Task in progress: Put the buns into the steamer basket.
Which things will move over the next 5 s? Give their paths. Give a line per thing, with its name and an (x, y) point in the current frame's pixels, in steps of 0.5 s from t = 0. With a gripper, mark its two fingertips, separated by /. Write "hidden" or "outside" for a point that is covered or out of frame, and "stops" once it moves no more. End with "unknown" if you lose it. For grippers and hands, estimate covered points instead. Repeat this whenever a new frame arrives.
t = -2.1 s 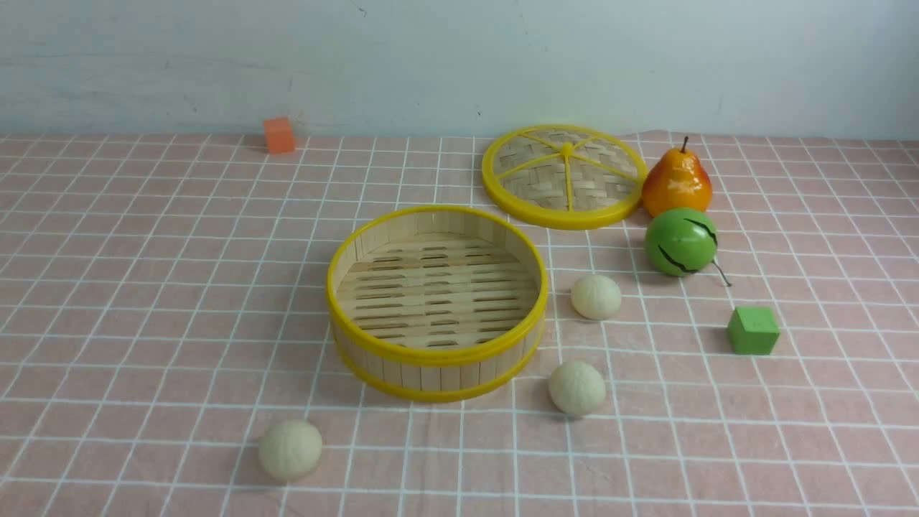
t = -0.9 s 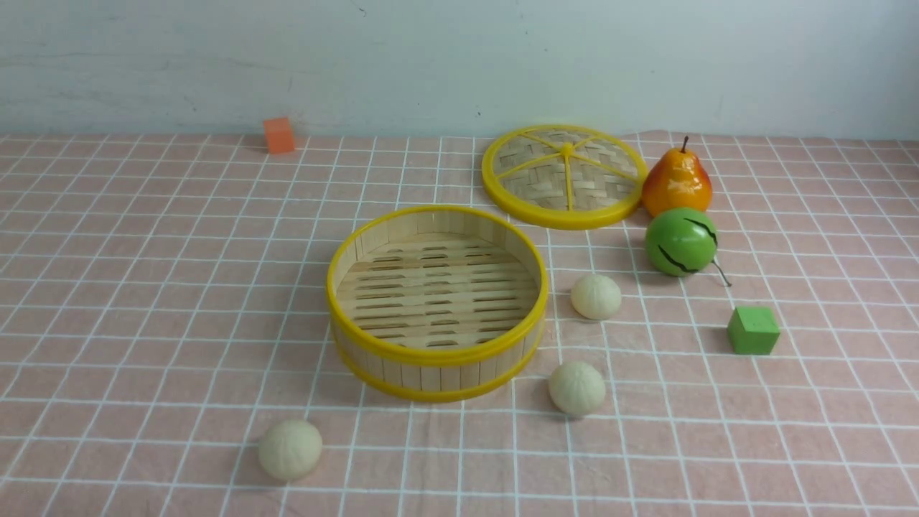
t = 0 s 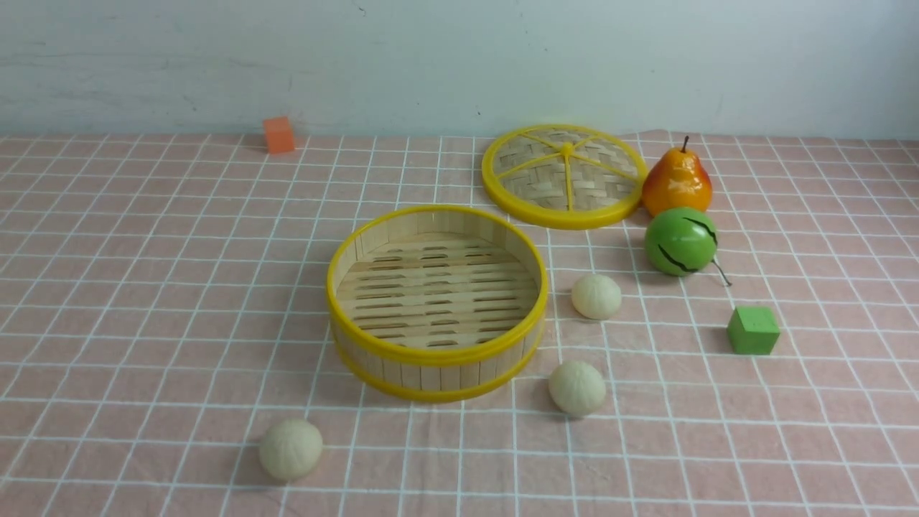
white bun: (290, 449) (290, 449) (290, 449) (304, 401) (343, 317) (366, 299) stops
white bun: (577, 388) (577, 388) (577, 388) (577, 388) (577, 388) (577, 388) (577, 390) (561, 340) (504, 280) (452, 308) (454, 306)
robot's left gripper: outside (29, 179)/(29, 179) (267, 418)/(278, 417) (265, 430)/(297, 434) (358, 227)/(358, 227) (349, 272)/(392, 274) (224, 160)/(224, 160) (41, 430)/(41, 430) (61, 459)/(61, 459) (62, 450)/(62, 450) (66, 437)/(66, 437)
robot's right gripper: outside outside (808, 411)/(809, 410) (790, 427)/(793, 427) (783, 418)/(789, 416) (769, 419)/(787, 414) (584, 361)/(620, 345) (575, 374)/(581, 370) (464, 246)/(467, 244) (439, 230)/(484, 202) (581, 287)/(612, 275)

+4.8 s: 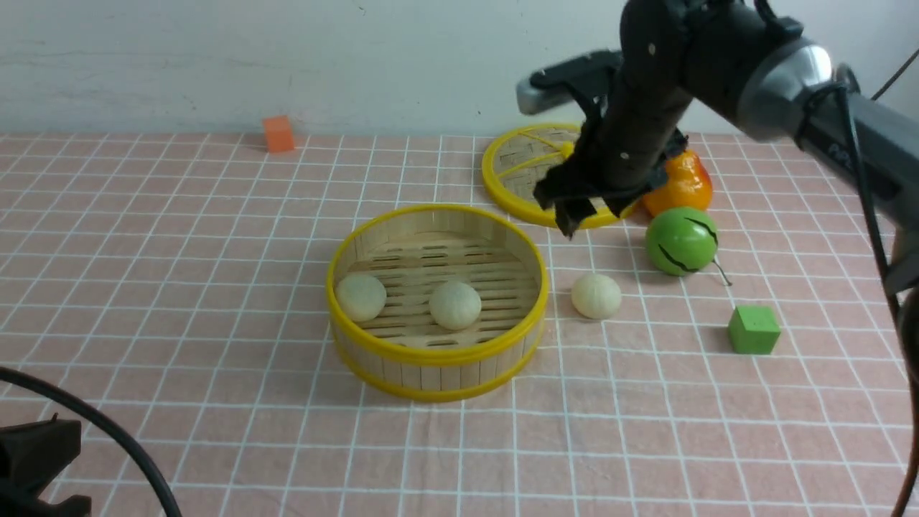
white bun: (596, 296) (600, 283) (531, 269) (462, 254) stops
robot's left gripper: (66, 438)/(66, 438) (66, 436)/(67, 436) (69, 430)/(71, 430) (77, 431)/(79, 431) (10, 488)/(13, 489) outside outside outside outside outside outside
robot's right gripper: (560, 224)/(605, 205) (594, 272)/(597, 271) (455, 243)/(462, 238) (438, 146)/(487, 121) (790, 186)/(791, 186) (854, 410)/(855, 410) outside outside outside stops

